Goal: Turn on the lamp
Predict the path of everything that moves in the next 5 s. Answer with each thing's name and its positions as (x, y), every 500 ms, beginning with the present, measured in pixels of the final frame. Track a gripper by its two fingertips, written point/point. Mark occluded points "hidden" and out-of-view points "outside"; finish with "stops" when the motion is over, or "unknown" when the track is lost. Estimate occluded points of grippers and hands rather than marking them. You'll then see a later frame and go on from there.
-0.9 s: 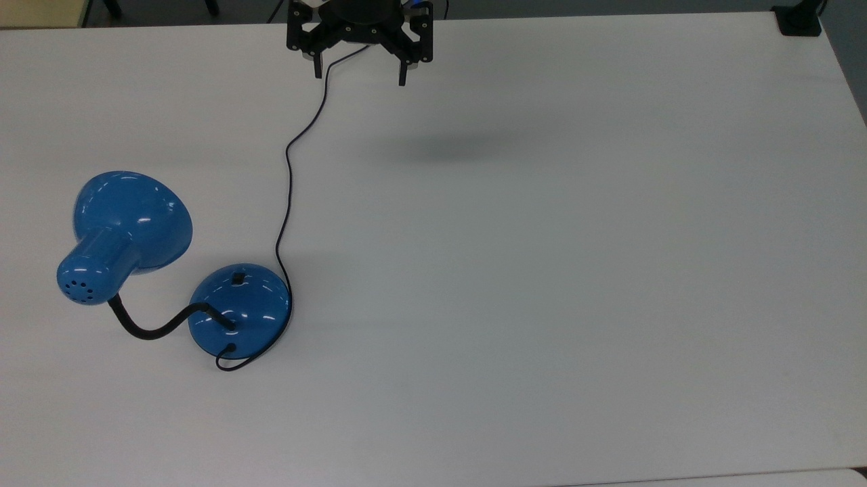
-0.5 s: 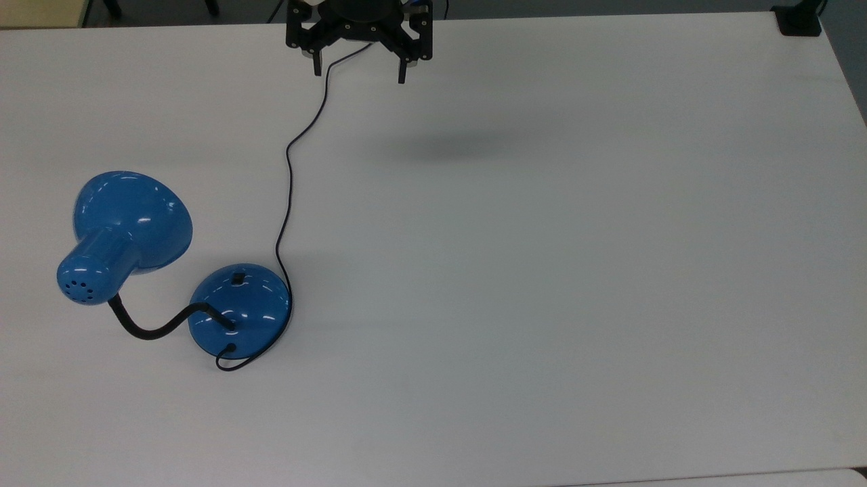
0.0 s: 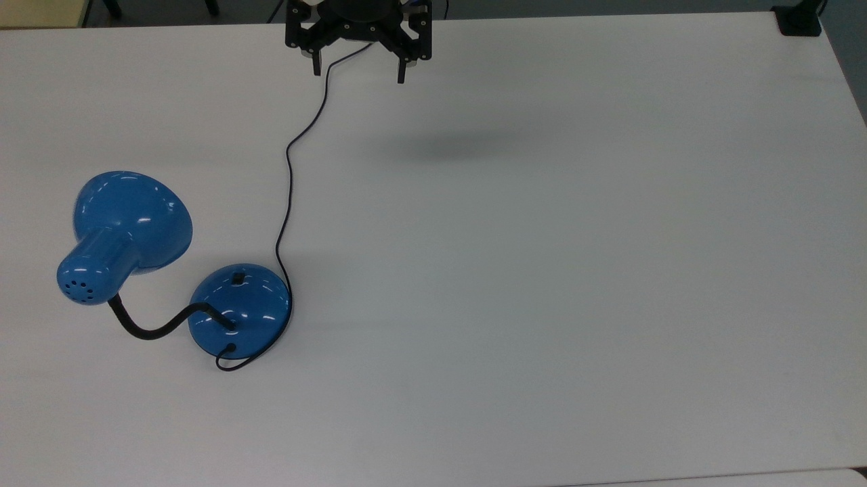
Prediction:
gripper: (321, 68)/(396, 75) (335, 77)/(371, 80) (347, 79)/(347, 79) (324, 77)/(324, 77) (258, 135)/(258, 135) (238, 213)/(239, 214) (228, 254)/(229, 254) (230, 265)/(230, 265) (226, 273)/(227, 273) (224, 276)/(225, 276) (222, 279)/(223, 280)

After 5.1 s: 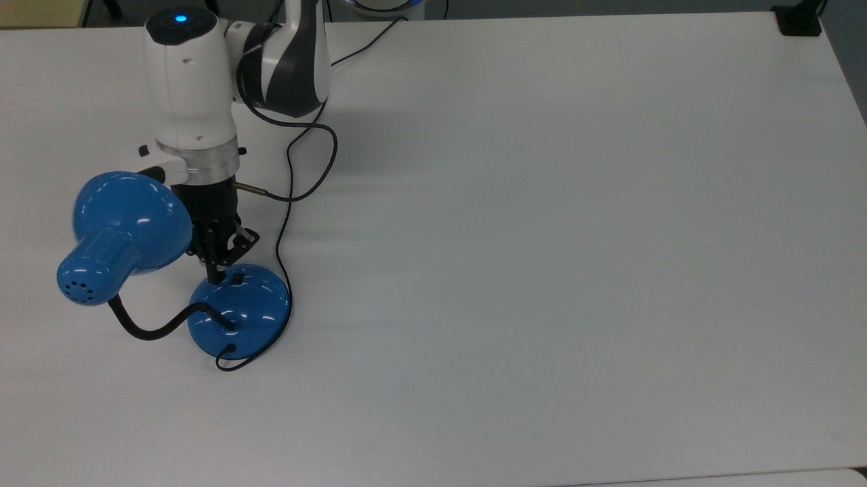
gripper: (219, 280)/(220, 280) (222, 280)/(223, 280) (235, 281)/(236, 281) (236, 282)/(237, 282) (237, 282)/(237, 282) (237, 283)/(237, 284) (285, 243)/(286, 243) (364, 138)/(364, 138) (351, 88)/(354, 88) (308, 83)/(333, 86) (273, 64)/(346, 75)

